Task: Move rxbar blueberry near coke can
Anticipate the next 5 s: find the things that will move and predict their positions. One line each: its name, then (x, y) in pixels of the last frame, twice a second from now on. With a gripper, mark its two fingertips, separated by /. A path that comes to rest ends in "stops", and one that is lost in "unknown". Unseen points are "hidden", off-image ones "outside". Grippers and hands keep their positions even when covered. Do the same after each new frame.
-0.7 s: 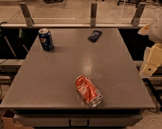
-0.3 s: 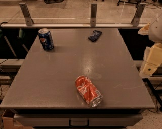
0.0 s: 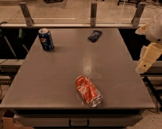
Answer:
dark blue rxbar blueberry: (95, 36) (95, 36) (95, 36) (95, 36) (95, 36) (95, 36) (93, 36) (93, 36) (93, 34) (93, 31) (92, 32)
robot gripper with yellow fingers: (138, 72)/(136, 32) (125, 61)/(126, 30) (112, 53)/(117, 27) (101, 47)/(110, 26) (94, 44)/(105, 26) (89, 41)/(101, 28) (89, 38)/(95, 32) (89, 38)/(95, 32) (89, 36)/(95, 28) (89, 34)/(95, 25) (89, 35)/(94, 26)

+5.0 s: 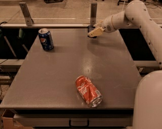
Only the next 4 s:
dark blue rxbar blueberry: (92, 32) (93, 43) (94, 53) (94, 64) (96, 70) (98, 73) (98, 76) stops
robot gripper with yellow fingers: (89, 35)/(94, 26) (91, 46)/(93, 36) (94, 57)/(93, 45) (95, 69)/(91, 56) (98, 74)/(92, 61) (101, 78)/(93, 63) (105, 82)/(91, 62) (112, 78)/(96, 50) (117, 61)/(107, 31)

